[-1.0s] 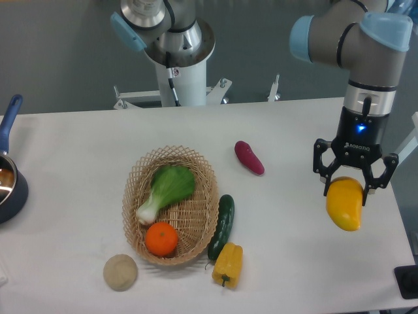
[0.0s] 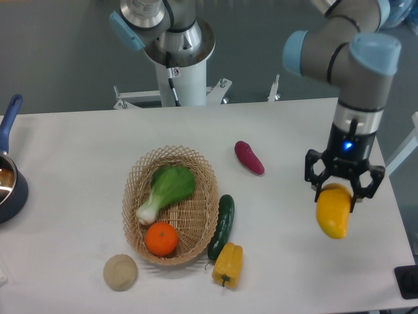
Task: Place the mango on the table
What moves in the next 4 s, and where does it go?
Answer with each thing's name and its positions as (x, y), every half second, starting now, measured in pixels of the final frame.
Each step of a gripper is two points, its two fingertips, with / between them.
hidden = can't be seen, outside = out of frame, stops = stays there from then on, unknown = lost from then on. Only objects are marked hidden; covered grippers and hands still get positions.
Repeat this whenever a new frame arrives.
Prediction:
yellow mango: (333, 211) (310, 222) (294, 230) (288, 235) (284, 238) (280, 242) (282, 243) stops
gripper: (346, 206)/(327, 201) (319, 218)/(303, 211) (303, 228)/(288, 221) (298, 229)/(284, 223) (290, 234)/(275, 229) (293, 235)/(271, 227) (318, 238)/(280, 226) (397, 214)/(348, 207) (404, 150)/(361, 135)

